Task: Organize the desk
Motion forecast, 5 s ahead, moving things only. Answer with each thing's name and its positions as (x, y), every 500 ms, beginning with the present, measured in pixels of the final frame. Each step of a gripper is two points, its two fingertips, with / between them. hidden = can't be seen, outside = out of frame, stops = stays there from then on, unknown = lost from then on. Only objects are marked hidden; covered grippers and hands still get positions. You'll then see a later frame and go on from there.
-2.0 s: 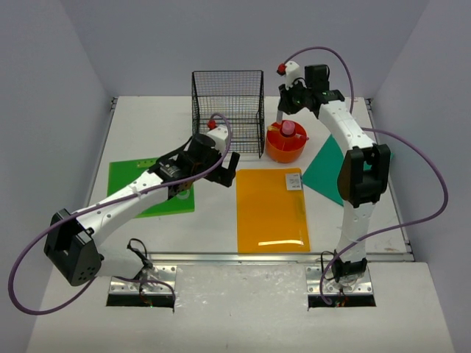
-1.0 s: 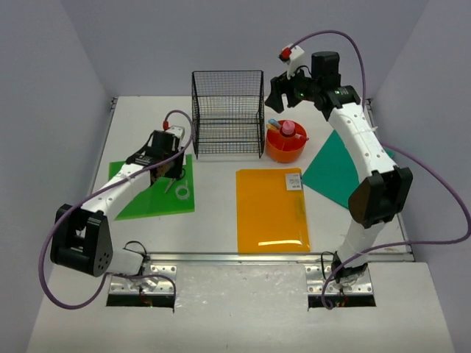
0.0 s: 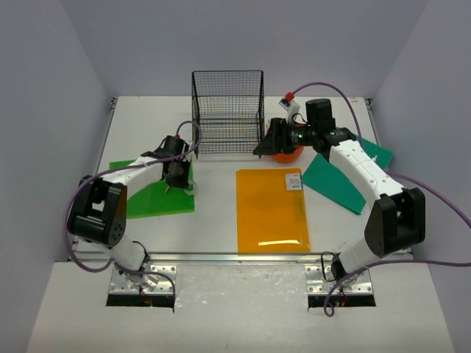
clear tape roll: (191, 188) (205, 172) (215, 161) (217, 162) (230, 159) (262, 145) (272, 140) (275, 138) (276, 143) (277, 147) hidden
robot's left gripper: (186, 187)/(187, 188) (210, 166)/(210, 166) (212, 160)/(213, 160) (213, 161)/(214, 161) (196, 158)/(220, 161) (189, 153)/(213, 157) (188, 156)/(213, 160) (185, 156)/(210, 160) (179, 155)/(205, 158) (164, 178)/(173, 181) (167, 185)/(171, 186)
robot's right gripper: (254, 151)/(265, 151) (227, 159)/(239, 163) (220, 163)/(228, 164) (221, 163)/(226, 163) (234, 161)/(235, 161) (269, 147)/(270, 146) (280, 142)/(282, 141) (279, 138)/(280, 137) (273, 143)/(285, 135) (262, 139)/(273, 130) (261, 143)/(272, 135)

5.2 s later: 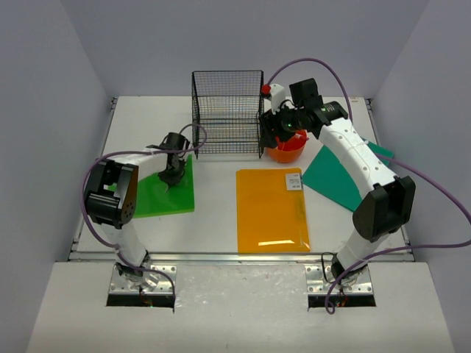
black-handled scissors: (174, 178) (178, 177) (178, 176) (178, 176) (178, 176) (184, 175) (207, 165) (230, 170) (231, 170) (248, 169) (278, 153)
robot's left gripper: (170, 184)/(170, 184) (174, 180)/(174, 180) (181, 169)/(191, 173) (172, 170)/(179, 172) (168, 165)/(174, 167) (174, 169)/(174, 169) (193, 151)/(193, 151) (227, 156)/(227, 156) (229, 156)/(229, 156) (211, 148)/(234, 162) (204, 140)/(228, 152)
robot's right gripper: (261, 143)/(272, 135) (254, 151)/(263, 145) (245, 151)/(254, 149) (245, 154)/(254, 152) (246, 155)/(254, 152) (246, 155)/(255, 153) (244, 154)/(253, 153) (238, 156)/(247, 157) (239, 163)/(242, 164) (245, 162)/(245, 162) (285, 152)/(285, 152)

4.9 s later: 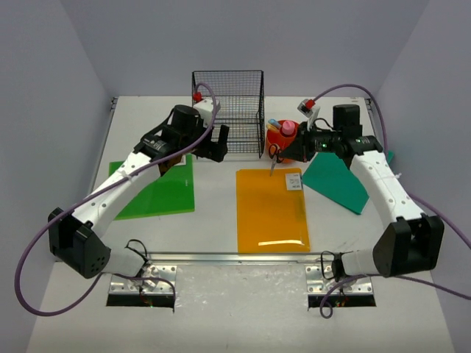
black-handled scissors: (274, 157) (288, 143) (291, 138) (290, 140) (288, 143) (288, 143) (288, 143) (288, 143) (288, 143) (288, 143) hidden
orange clipboard: (272, 210) (272, 210) (272, 210) (272, 210) (272, 210) (272, 210) (272, 210) (272, 210) (274, 208) (280, 209) (281, 201)
robot's left gripper: (202, 139)/(226, 150) (208, 144)/(230, 156) (208, 147)/(230, 159) (209, 149)/(231, 161) (206, 148)/(228, 159) (200, 173)/(222, 180) (213, 194)/(231, 197) (226, 206)/(241, 205) (245, 206)/(258, 204) (249, 208)/(262, 205) (235, 205)/(251, 208)
robot's right gripper: (280, 154)/(280, 154) (295, 146)/(295, 146) (301, 139)/(301, 139) (299, 137)/(299, 137) (299, 147)/(301, 129) (296, 153)/(306, 139) (296, 204)/(306, 207) (300, 207)/(310, 217) (294, 204)/(302, 217) (290, 210)/(291, 214) (289, 208)/(289, 208)

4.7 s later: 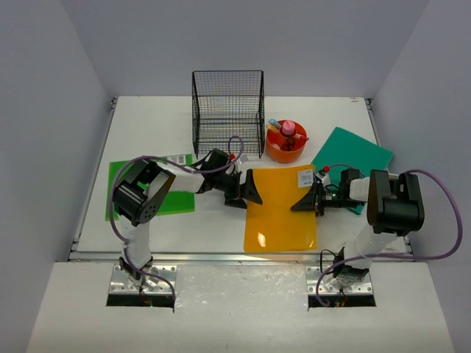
orange clipboard: (282, 210) (281, 196) (279, 189) (276, 201) (278, 223) (277, 221) (276, 218) (277, 215) (244, 188) (239, 188) (240, 183)
robot's left gripper: (248, 207)/(262, 205) (225, 187)/(241, 194) (210, 177)/(226, 187) (207, 190)/(214, 188) (221, 208)/(225, 201) (248, 196)/(252, 191) (256, 198)/(257, 194) (258, 198)/(258, 198) (225, 177)/(225, 177) (221, 179)/(221, 179) (221, 177)/(221, 177)
robot's right gripper: (290, 209)/(290, 210) (290, 208)/(290, 208) (296, 194)/(296, 192) (299, 208)/(300, 206) (296, 211)/(296, 209) (296, 213)/(296, 211) (295, 214)/(295, 212) (293, 225)/(297, 200) (296, 213)/(302, 188) (298, 170)/(303, 156) (278, 173)/(278, 173)

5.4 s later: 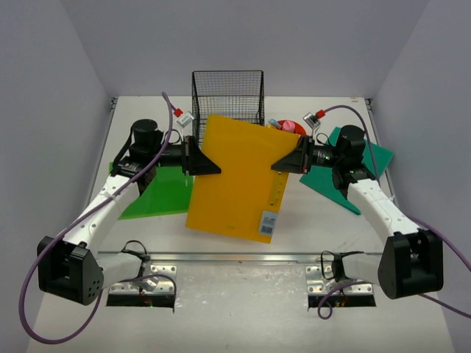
orange clipboard: (241, 179) (241, 158) (234, 90) (229, 55) (229, 42) (228, 49) (230, 53) (229, 63) (228, 70) (225, 76) (223, 81)
robot's left gripper: (220, 170)/(221, 170) (218, 164)/(218, 164) (202, 84)/(202, 84) (204, 53)/(204, 53) (201, 39)/(201, 39) (205, 50)/(205, 50) (207, 53)/(207, 53) (205, 61)/(206, 61) (204, 69)/(206, 70) (201, 79)/(206, 80) (182, 69)/(204, 75)
robot's right gripper: (272, 166)/(272, 166) (274, 160)/(274, 159) (262, 78)/(264, 76) (249, 49)/(252, 47) (248, 41)/(251, 39) (250, 49)/(252, 47) (251, 54)/(253, 52) (250, 62)/(252, 60) (250, 68)/(252, 66) (249, 75)/(251, 73) (242, 67)/(260, 52)

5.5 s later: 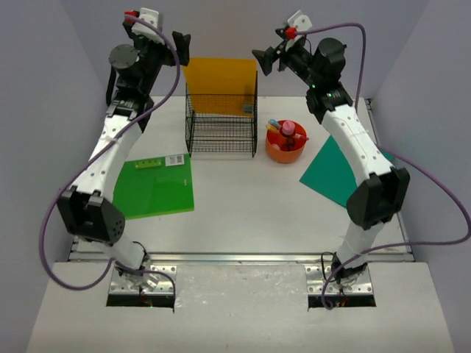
green clipboard: (149, 188) (149, 188) (149, 188) (146, 194) (138, 210) (137, 213) (151, 215) (189, 219) (193, 219) (198, 220) (202, 220)
robot's left gripper: (154, 24)/(184, 33) (111, 121)/(127, 125) (150, 147)/(161, 148) (177, 173)/(181, 174) (150, 162)/(159, 167) (114, 169)/(123, 170) (118, 178)/(125, 180) (157, 191)/(157, 191) (168, 189)/(170, 191) (155, 189)/(159, 189) (171, 189)/(174, 189)
robot's right gripper: (255, 49)/(276, 31) (267, 158)/(279, 146) (264, 173)/(273, 164) (260, 166)/(266, 157) (232, 177)/(238, 168) (223, 187)/(228, 176) (224, 189)/(228, 178) (224, 193)/(228, 182) (238, 205)/(244, 194) (252, 210)/(264, 211) (241, 210)/(248, 215)

